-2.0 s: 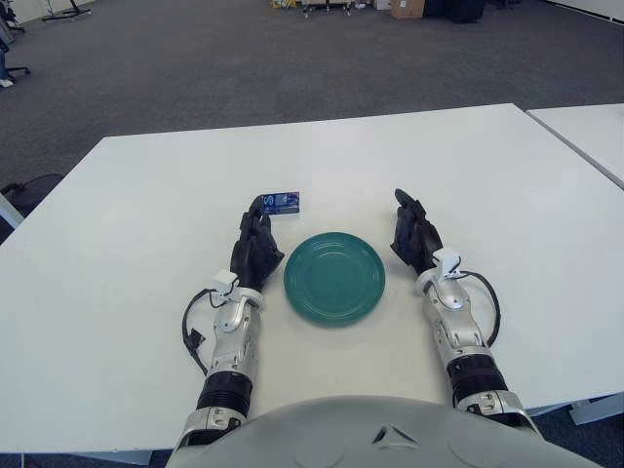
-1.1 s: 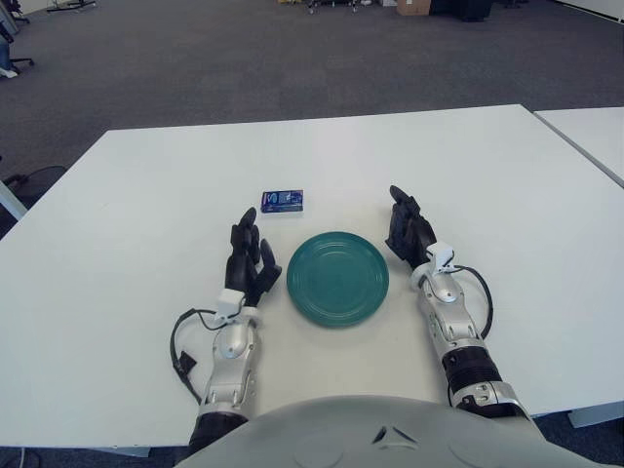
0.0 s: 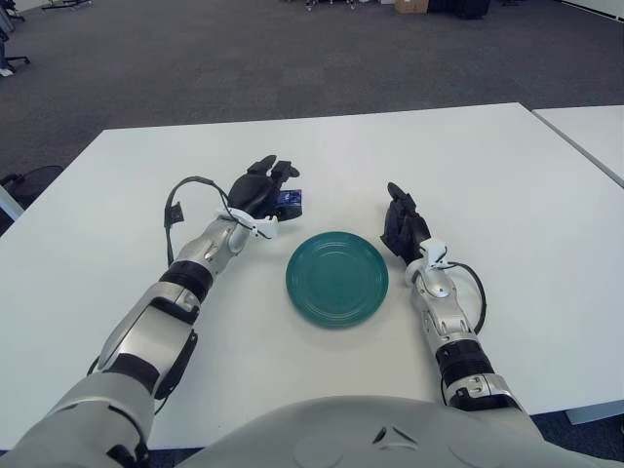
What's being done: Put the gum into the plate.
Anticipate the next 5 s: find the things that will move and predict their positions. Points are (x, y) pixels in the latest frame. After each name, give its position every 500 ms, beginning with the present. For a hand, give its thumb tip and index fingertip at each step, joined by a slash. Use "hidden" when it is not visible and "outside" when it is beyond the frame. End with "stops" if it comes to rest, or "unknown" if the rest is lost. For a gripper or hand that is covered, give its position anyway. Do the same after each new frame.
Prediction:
blue gum pack: (280, 202) (280, 202) (281, 200) (277, 198) (274, 198) (273, 200) (277, 205) (284, 213) (290, 219) (291, 218) (292, 213)
left robot hand: (298, 211)/(297, 174) (294, 215)/(294, 180) (289, 224)/(292, 186) (284, 224)/(284, 185) (282, 222)/(278, 184) (283, 218)/(277, 185) (283, 219)/(281, 189) (283, 224)/(290, 196) (284, 228)/(296, 202) (288, 228)/(298, 201) (300, 226)/(299, 197)

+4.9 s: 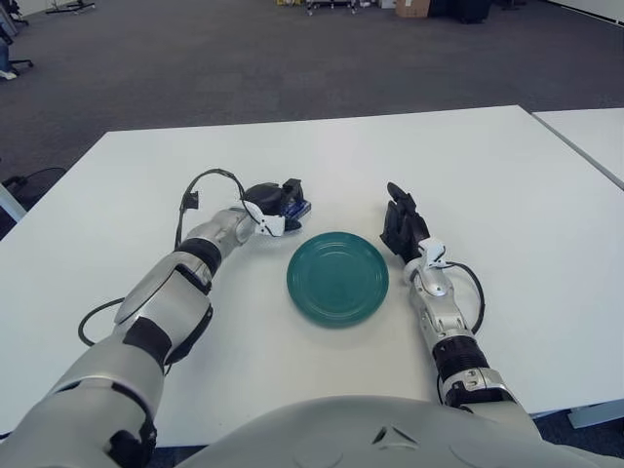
blue gum pack: (292, 214) (293, 205) (293, 197) (291, 198) (288, 198) (287, 200) stops
left robot hand: (299, 225)/(299, 198) (301, 230)/(298, 196) (303, 233)/(296, 194) (302, 227)/(291, 192) (301, 221)/(286, 191) (300, 216)/(285, 190) (299, 214)/(288, 190) (297, 213)/(288, 190) (291, 207)/(290, 193) (288, 199)/(289, 187) (286, 191)/(288, 180)

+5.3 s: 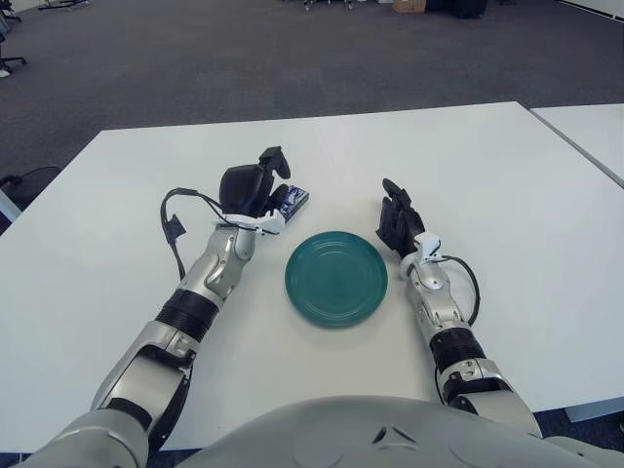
left robot hand: (285, 186)/(288, 176) (293, 190)/(285, 176) (300, 193)/(283, 175) (305, 194)/(281, 175) (305, 190)/(277, 175) (307, 195)/(280, 181) (309, 201)/(285, 189) (311, 207)/(287, 192) (311, 211)/(287, 193) (306, 212)/(284, 192) (297, 210)/(278, 188)

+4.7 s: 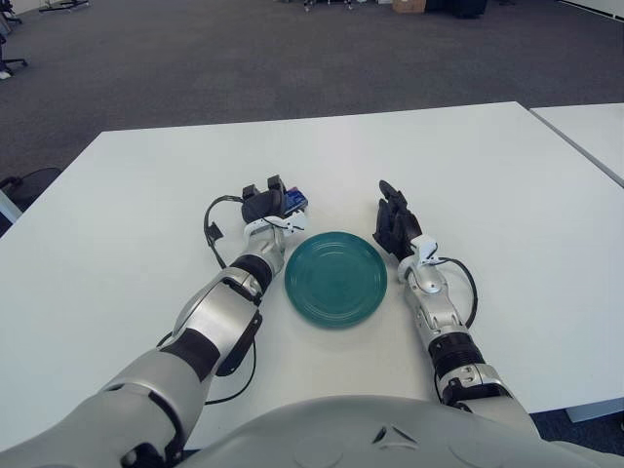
blue gum pack: (289, 204) (280, 200) (285, 179) (294, 155) (304, 178) (315, 213) (326, 249) (323, 260) (323, 269) (324, 280) (328, 284)
left robot hand: (302, 212)/(283, 191) (293, 208)/(275, 185) (298, 193)/(286, 162) (306, 174)/(302, 134) (310, 198)/(317, 159) (313, 233)/(332, 198) (316, 267)/(347, 236) (312, 278)/(344, 250) (309, 285)/(345, 261) (307, 293)/(348, 271) (315, 294)/(357, 266)

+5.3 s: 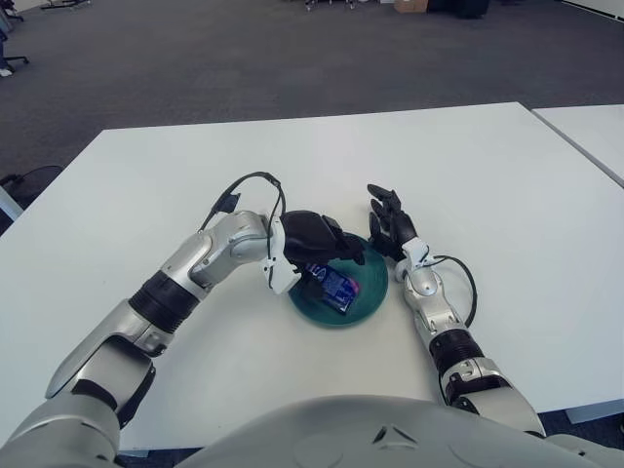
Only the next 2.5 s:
left robot hand: (320, 294)/(362, 262) (323, 272)/(367, 227) (324, 217)/(331, 157) (294, 207)/(288, 171) (266, 207)/(260, 189) (262, 222)/(258, 206)
right robot hand: (372, 200)/(368, 185) (366, 202)/(367, 187) (374, 200)/(374, 183) (374, 200)/(374, 182) (379, 201)/(378, 183) (383, 200)/(381, 184)

